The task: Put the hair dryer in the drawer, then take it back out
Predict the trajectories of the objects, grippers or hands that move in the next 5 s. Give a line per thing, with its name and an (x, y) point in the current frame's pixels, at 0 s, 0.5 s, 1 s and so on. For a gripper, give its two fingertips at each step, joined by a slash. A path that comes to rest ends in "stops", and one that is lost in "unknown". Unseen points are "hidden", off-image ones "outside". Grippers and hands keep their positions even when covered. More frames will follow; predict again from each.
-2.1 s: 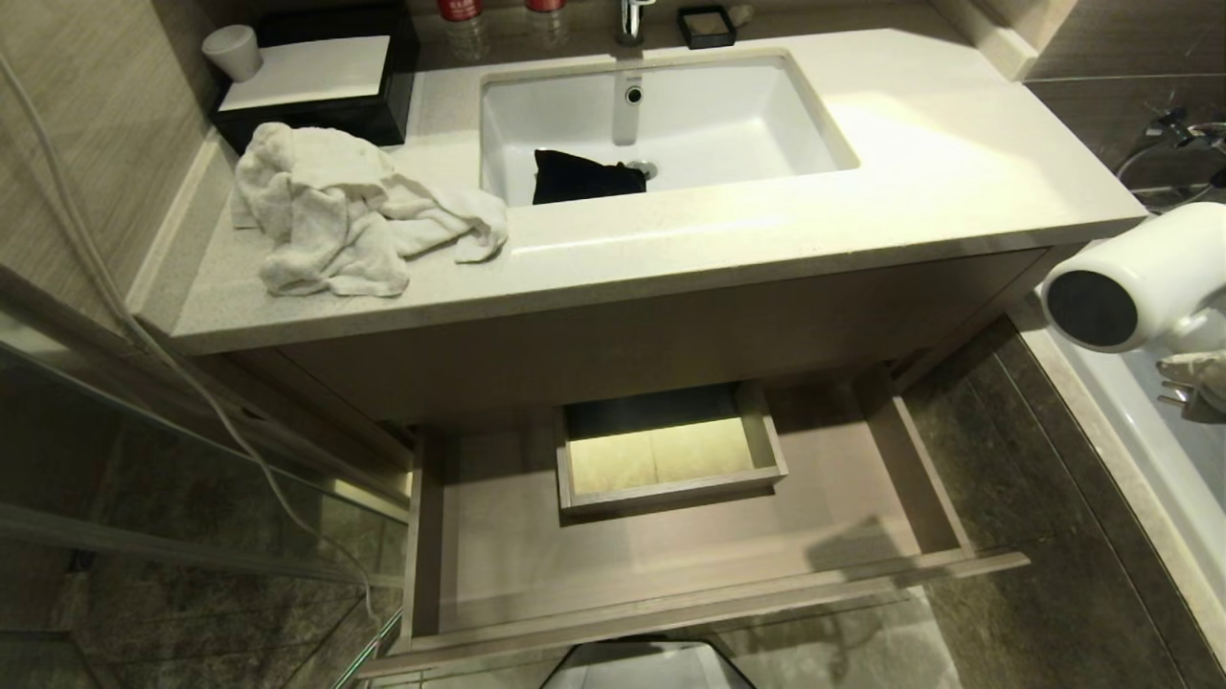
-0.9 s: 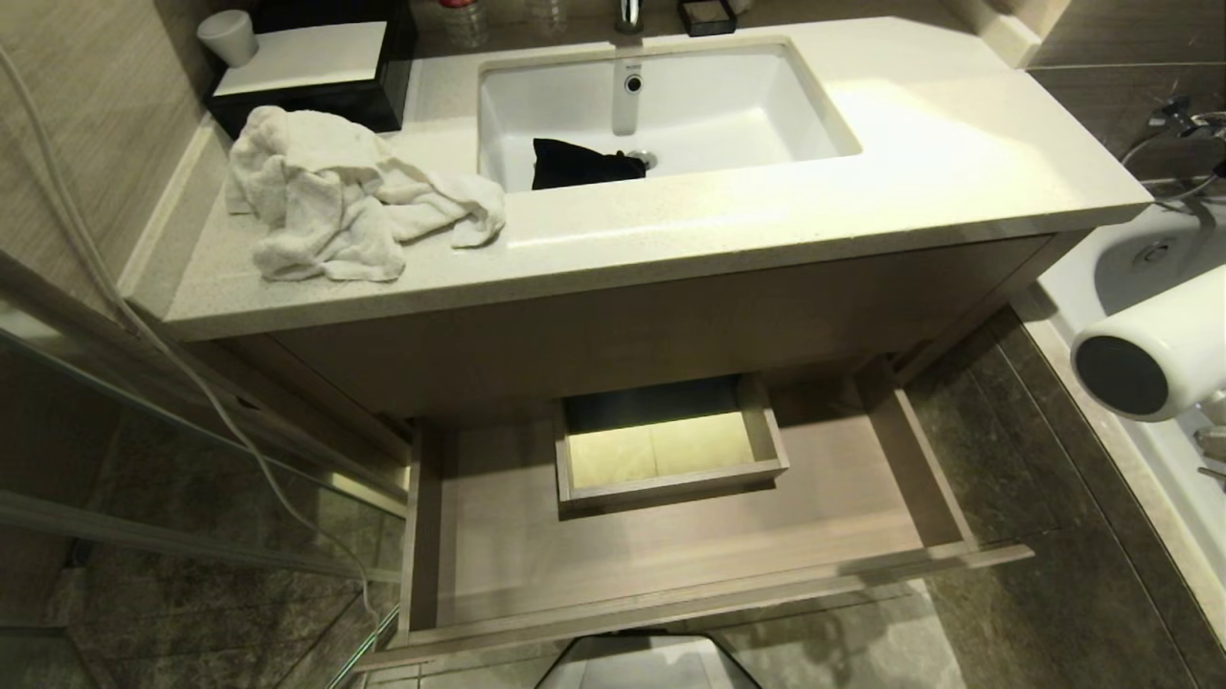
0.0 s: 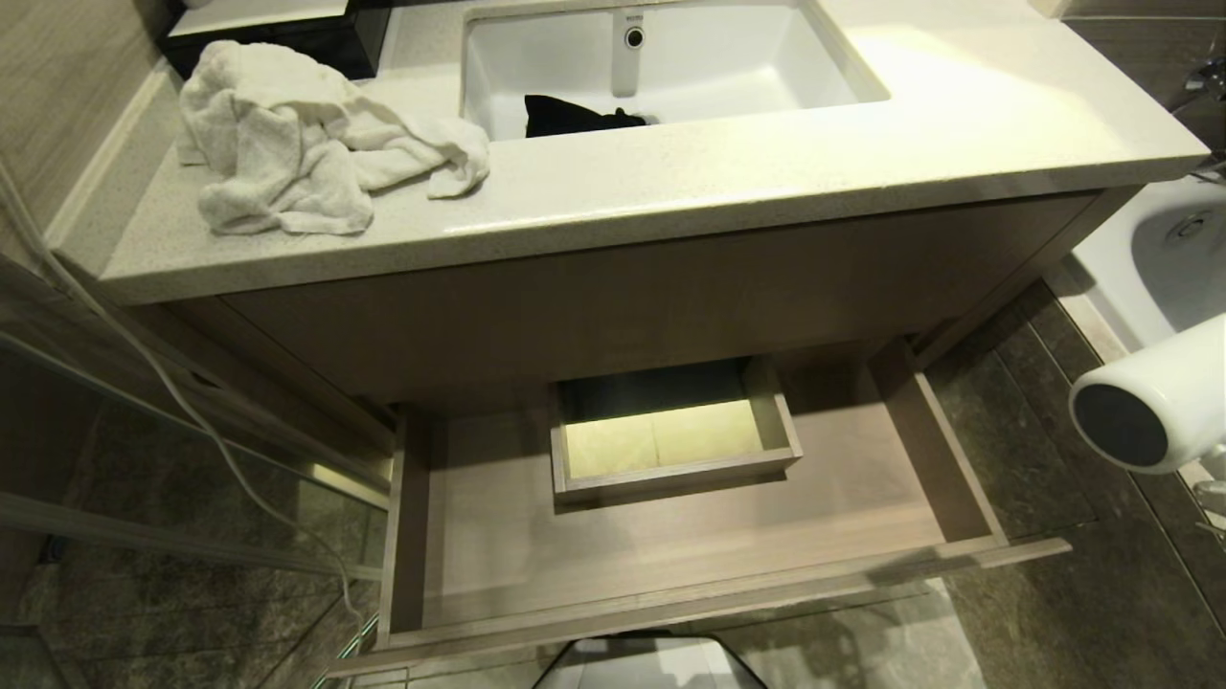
white hair dryer: (1161, 406) (1159, 433) (1154, 450) (1148, 469) (1129, 466) (1086, 421) (1008, 416) (958, 394) (930, 388) (908, 394) (902, 415)
light wooden drawer: (686, 505) (688, 500) (692, 489) stops
robot's right gripper: (1209, 500)/outside (1207, 531)/outside (1194, 553)/outside (1181, 567)/(1217, 540) (1126, 539)/(1159, 521) (1050, 440)/(1078, 432) (971, 432)/(995, 425) (917, 400)/(937, 392) (900, 385)/(920, 376) (878, 394)/(897, 385) (864, 394)/(895, 378)

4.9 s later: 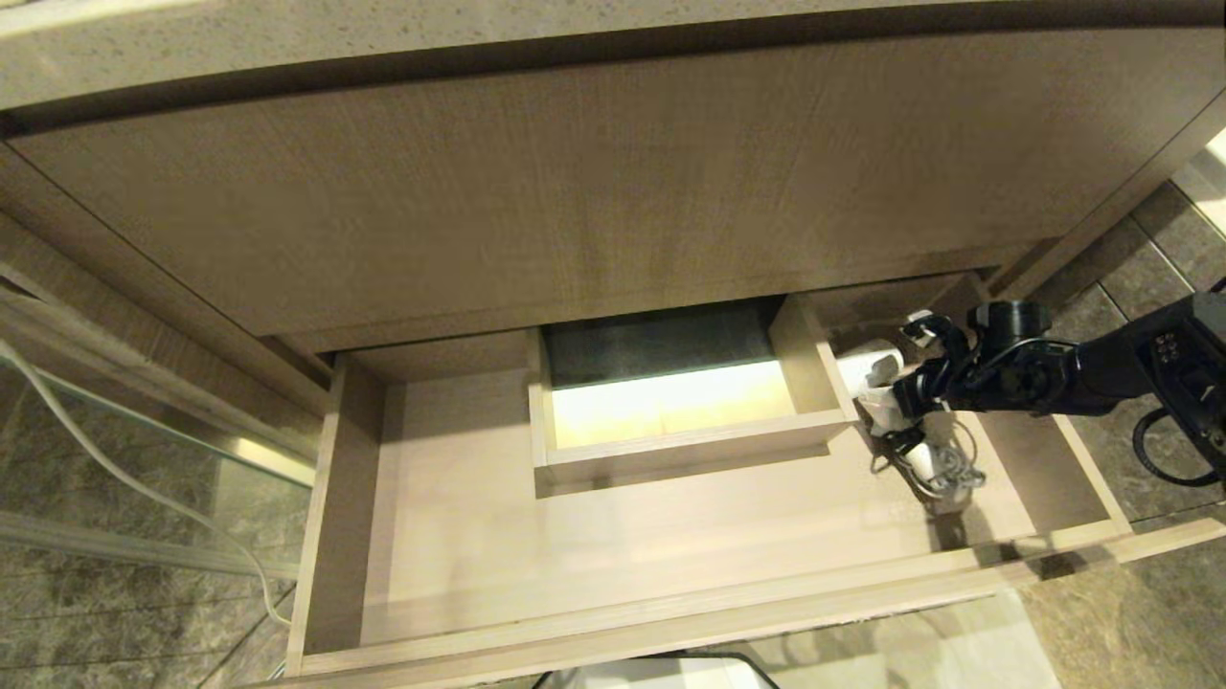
white hair dryer: (902, 415) (900, 414) (900, 415) (900, 415) (900, 415) (900, 415) (890, 397) (874, 366) hidden hidden hidden
light wooden drawer: (695, 482) (695, 482) (695, 482) (695, 482) (695, 482) (695, 482) (690, 468) (676, 421) (663, 354) (659, 341) (659, 339)
robot's right gripper: (864, 397)/(892, 384) (893, 374)/(926, 361) (1020, 437)/(1021, 436) (1122, 604)/(1124, 603) (1133, 663)/(1135, 662) (1086, 622)/(1088, 621) (1058, 568)/(1060, 567) (1021, 429)/(1023, 428) (1024, 436)/(1027, 436) (1112, 504)/(1115, 504) outside

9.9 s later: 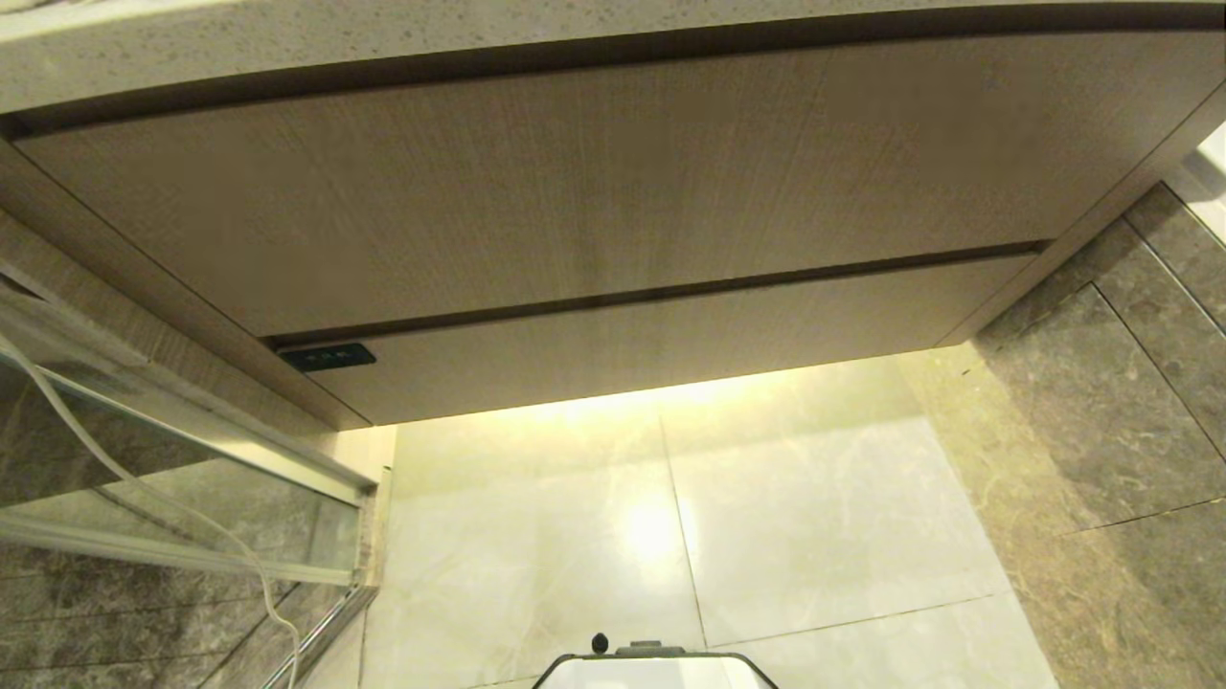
robot's right gripper: outside (1115, 498)/(1116, 497) outside outside outside outside outside outside outside outside outside

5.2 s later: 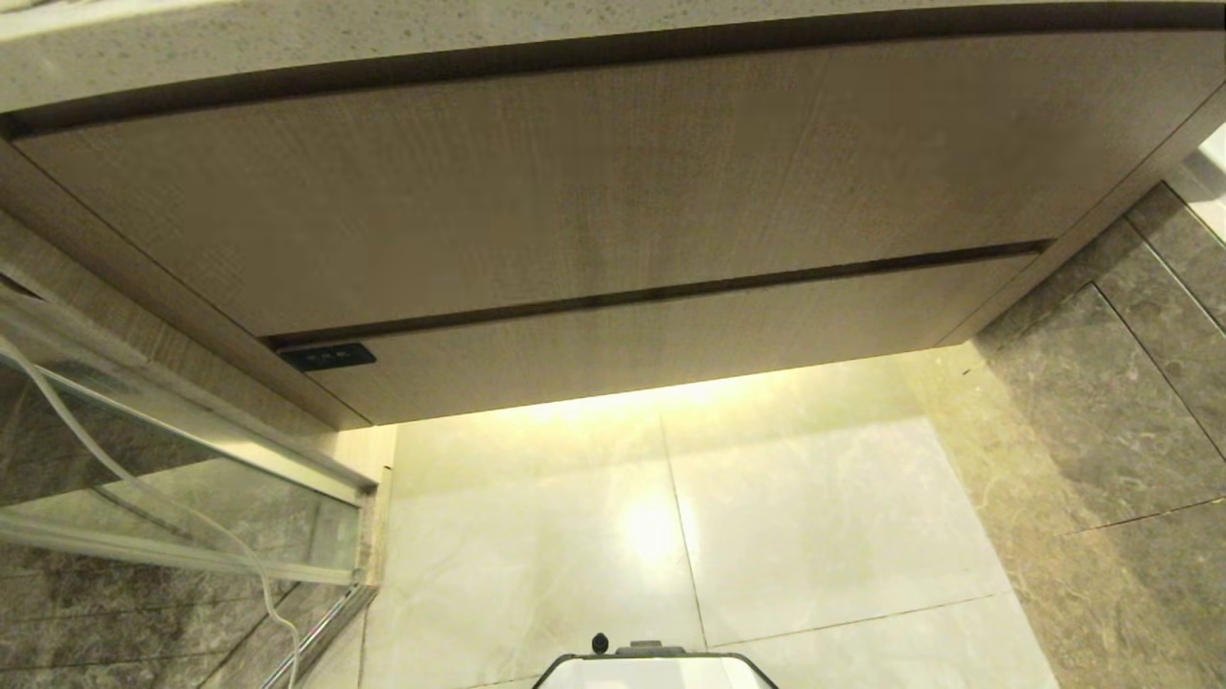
robot's right gripper: outside outside outside (1191, 526)/outside (1026, 486)/(1051, 370) (903, 470)/(906, 359) (819, 447)/(820, 343) (813, 429)/(810, 331) (801, 403)/(804, 311) (787, 377)/(802, 294) (769, 360)/(786, 279)

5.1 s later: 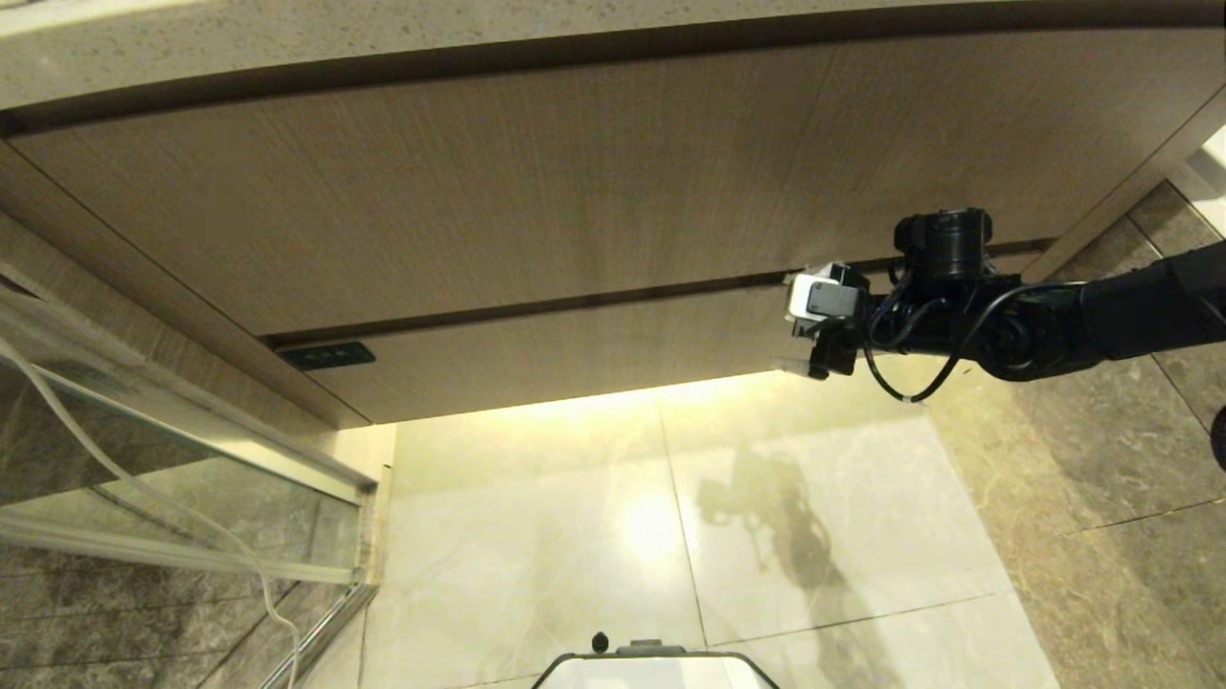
robot's right gripper: (767, 362)/(784, 281) (760, 365)/(776, 286) (756, 357)/(774, 280) (759, 353)/(777, 277) (765, 363)/(781, 288) (784, 390)/(796, 315) (787, 379)/(798, 301) (776, 362)/(790, 283) (771, 359)/(785, 281) stops

